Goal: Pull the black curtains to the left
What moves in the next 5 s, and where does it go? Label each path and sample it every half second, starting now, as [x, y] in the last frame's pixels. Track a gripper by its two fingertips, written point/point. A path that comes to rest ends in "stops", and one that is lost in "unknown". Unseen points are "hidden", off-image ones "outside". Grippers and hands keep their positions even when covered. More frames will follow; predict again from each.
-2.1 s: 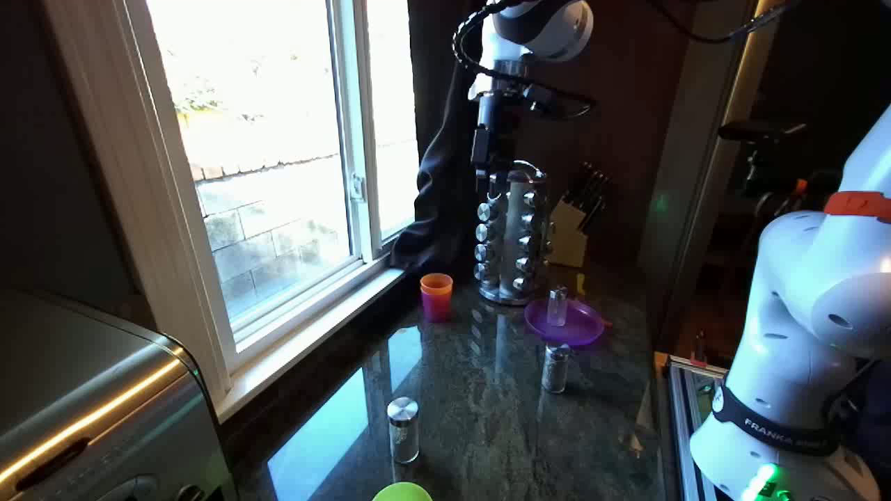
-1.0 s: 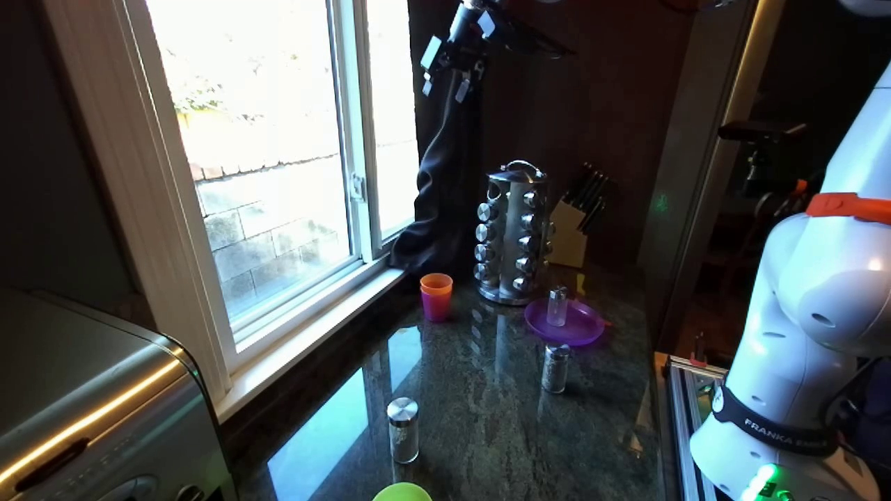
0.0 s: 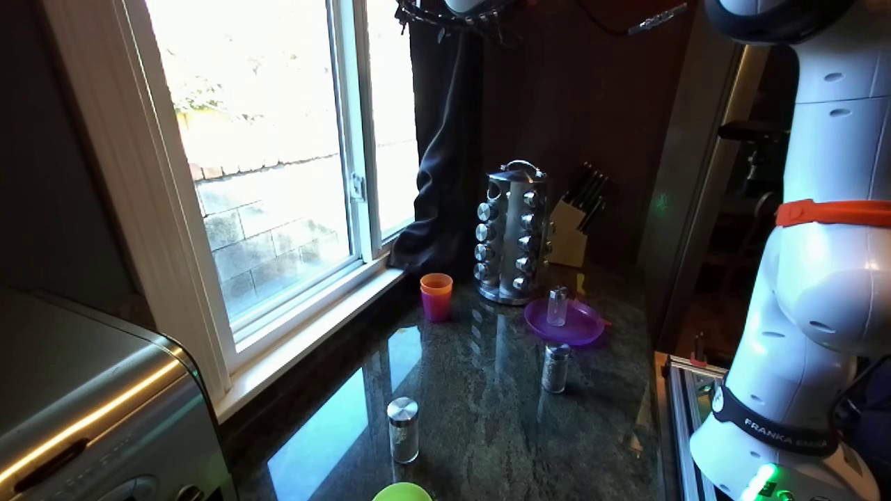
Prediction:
robot gripper: [401, 33]/[439, 42] [409, 31]/[444, 37] [409, 32]/[443, 38] [408, 33]/[440, 39] [415, 32]/[443, 36] [417, 27]/[443, 32] [414, 21]/[441, 26] [410, 21]/[438, 26] [402, 36]/[433, 40] [404, 37]/[433, 41] [409, 41]/[437, 45]

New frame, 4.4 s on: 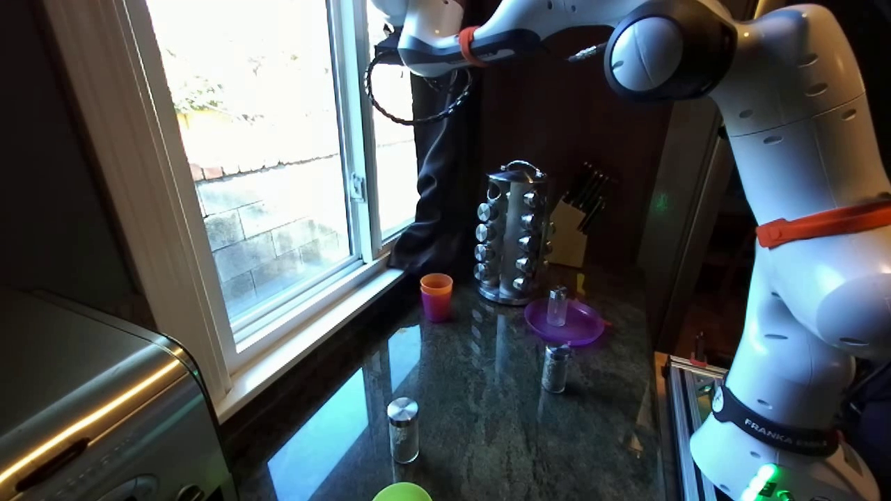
black curtain: [444, 142] [445, 142] [446, 143] [447, 143] [448, 144] [450, 145] [447, 145] [433, 145] [420, 147] [407, 150] [397, 153]
robot gripper: [402, 36]/[432, 40] [408, 40]/[436, 44] [414, 44]/[441, 48] [419, 47]/[445, 52] [426, 49]/[443, 52] [432, 49]/[440, 52] [417, 33]/[423, 35] [394, 4]/[400, 6] outside outside outside

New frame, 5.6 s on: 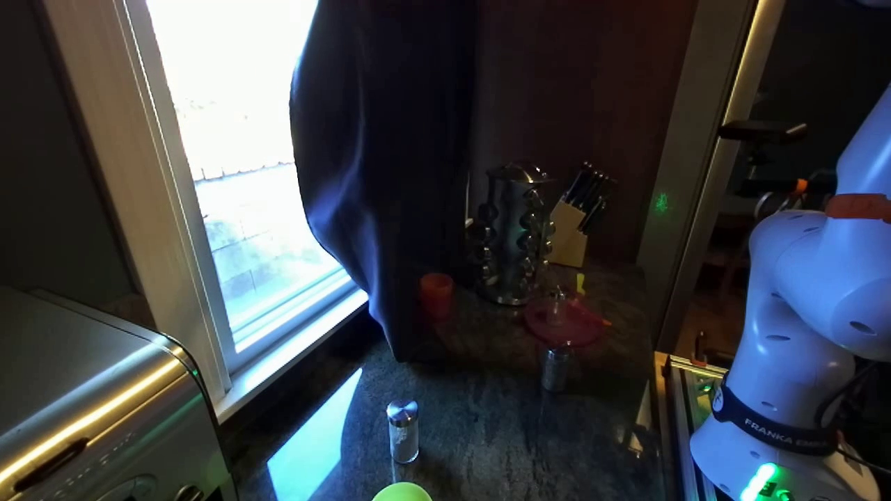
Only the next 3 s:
black curtain: [387, 159] [339, 173] [290, 188] [271, 203] [312, 221] [321, 225] [320, 223]

